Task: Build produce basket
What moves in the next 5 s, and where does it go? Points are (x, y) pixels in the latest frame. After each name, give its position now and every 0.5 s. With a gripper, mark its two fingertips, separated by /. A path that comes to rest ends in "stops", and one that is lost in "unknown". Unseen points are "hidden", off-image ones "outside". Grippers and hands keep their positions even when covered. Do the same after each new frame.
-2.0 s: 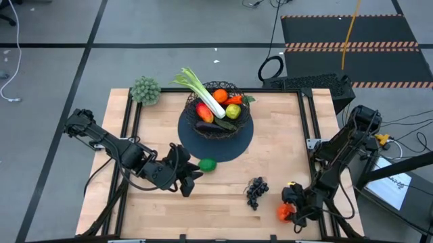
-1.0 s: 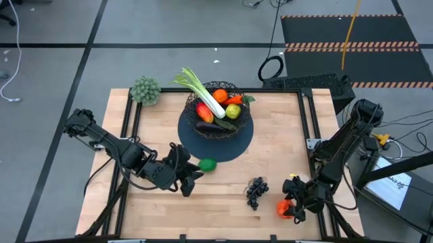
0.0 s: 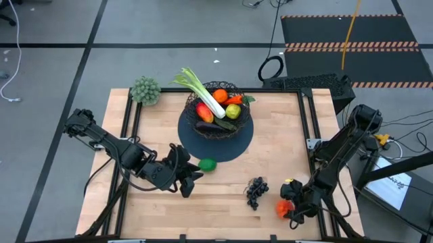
red-orange bell pepper: (285, 209) (283, 212) (275, 214) (258, 202) (246, 164) (248, 120) (253, 102) (252, 101) (249, 105) (247, 108) (246, 111)
robot's left gripper: (200, 169)/(203, 175) (200, 170)/(203, 176) (200, 170)/(203, 176) (199, 170)/(201, 175) (195, 155)/(198, 160) (191, 129)/(193, 135) (186, 124)/(188, 130) (184, 125)/(186, 131) (184, 123)/(187, 127) stops
robot's right gripper: (284, 217)/(285, 200) (283, 217)/(284, 204) (276, 224)/(277, 212) (257, 207)/(255, 198) (247, 164)/(242, 159) (252, 116)/(247, 116) (257, 95)/(254, 96) (252, 103)/(253, 98) (252, 102)/(250, 100) (250, 102)/(246, 105) (247, 115)/(245, 107)

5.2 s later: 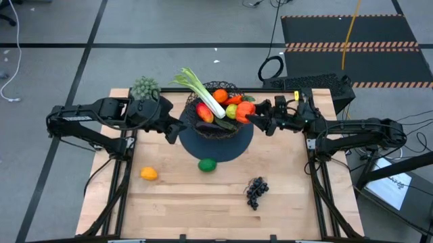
red-orange bell pepper: (246, 112) (246, 111) (245, 111) (244, 115) (244, 113) (246, 109) (247, 108) (247, 106) (234, 100) (233, 113) (235, 120)
robot's left gripper: (183, 123)/(187, 127) (183, 120)/(187, 125) (186, 119)/(189, 123) (187, 124)/(191, 128) (187, 134)/(191, 138) (189, 127)/(193, 130) (190, 120)/(194, 124) (194, 130)/(197, 134) (194, 121)/(197, 126) stops
robot's right gripper: (246, 114)/(246, 106) (245, 111)/(245, 110) (246, 105)/(245, 113) (244, 112)/(244, 115) (244, 116)/(244, 113) (245, 107)/(246, 111) (249, 95)/(249, 103) (248, 103)/(247, 106) (232, 99)/(238, 96) (230, 114)/(237, 108) (232, 114)/(242, 106)

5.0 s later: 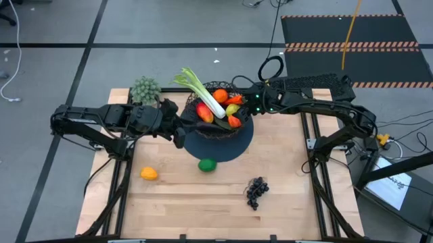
green lime: (207, 165) (207, 165) (207, 165) (207, 165) hidden hidden hidden hidden (206, 165) (199, 162) (193, 161)
robot's left gripper: (194, 123)/(197, 127) (187, 140)/(190, 146) (187, 151)/(191, 160) (197, 153)/(199, 166) (207, 156)/(211, 171) (207, 157)/(212, 173) (206, 156)/(209, 171) (207, 159)/(208, 170) (203, 151)/(206, 165) (204, 149)/(206, 165) (198, 147)/(201, 163)
robot's right gripper: (232, 114)/(242, 106) (237, 111)/(246, 101) (248, 126)/(255, 117) (252, 129)/(257, 118) (260, 134)/(261, 120) (267, 138)/(266, 123) (267, 137)/(266, 122) (261, 131)/(264, 117) (257, 126)/(262, 117) (255, 123)/(261, 116) (251, 121)/(258, 115)

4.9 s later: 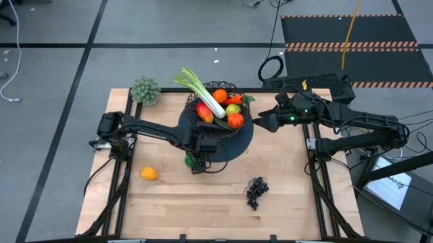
green lime: (193, 161) (191, 163) (191, 162) hidden (194, 161) (195, 160) (202, 159) (214, 157) (226, 155) (237, 143) (247, 124)
robot's left gripper: (198, 148)/(201, 164) (197, 150)/(202, 165) (194, 159)/(201, 173) (190, 157)/(195, 173) (192, 153)/(195, 170) (192, 151)/(196, 167) (192, 154)/(194, 168) (198, 159)/(202, 169) (219, 156)/(225, 165) (238, 148)/(243, 153) (252, 122)/(251, 127)
robot's right gripper: (252, 121)/(258, 115) (248, 123)/(255, 117) (249, 132)/(253, 123) (252, 142)/(253, 132) (254, 145)/(253, 133) (254, 145)/(253, 133) (254, 145)/(253, 132) (253, 145)/(254, 133) (254, 145)/(254, 134) (258, 146)/(258, 134) (257, 145)/(258, 134)

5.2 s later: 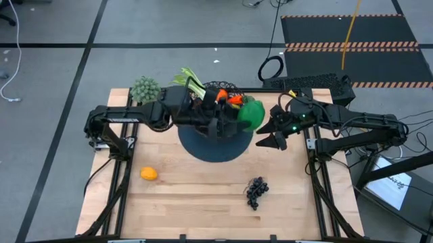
green lime: (251, 116) (251, 115) (251, 115) (249, 124) (235, 143) (214, 114) (209, 100) (213, 110) (218, 118) (222, 127) (222, 128)
robot's left gripper: (251, 116)/(250, 126) (250, 112)/(249, 127) (250, 114)/(250, 123) (250, 122)/(250, 123) (233, 142)/(231, 150) (208, 114)/(212, 124) (203, 99)/(209, 107) (206, 109)/(213, 117) (207, 112)/(216, 121) (204, 116)/(215, 125) (187, 119)/(198, 129)
robot's right gripper: (257, 144)/(257, 133) (254, 138)/(252, 125) (254, 138)/(252, 125) (253, 136)/(252, 124) (252, 133)/(253, 127) (249, 129)/(252, 122) (248, 116)/(253, 104) (250, 108)/(256, 93) (252, 101)/(259, 85) (252, 102)/(260, 87) (251, 101)/(258, 94)

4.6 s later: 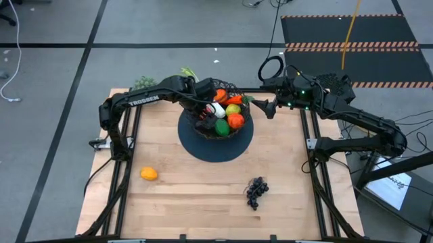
yellow lemon: (149, 173) (149, 173) (149, 173) (149, 173) (149, 173) (149, 173) (149, 174) (149, 175) (162, 170) (178, 138) (189, 81)
robot's left gripper: (200, 116)/(210, 124) (185, 122)/(196, 133) (182, 142)/(189, 156) (166, 157)/(172, 170) (145, 163)/(150, 179) (144, 166)/(145, 183) (150, 162)/(150, 179) (148, 169)/(148, 179) (159, 171)/(162, 181) (186, 143)/(189, 154) (196, 79)/(197, 86)
robot's right gripper: (252, 101)/(260, 88) (250, 103)/(257, 98) (247, 114)/(253, 109) (246, 126)/(250, 121) (245, 129)/(250, 121) (245, 125)/(250, 118) (245, 121)/(250, 114) (245, 121)/(250, 113) (244, 125)/(250, 119) (243, 118)/(246, 110) (248, 102)/(250, 91)

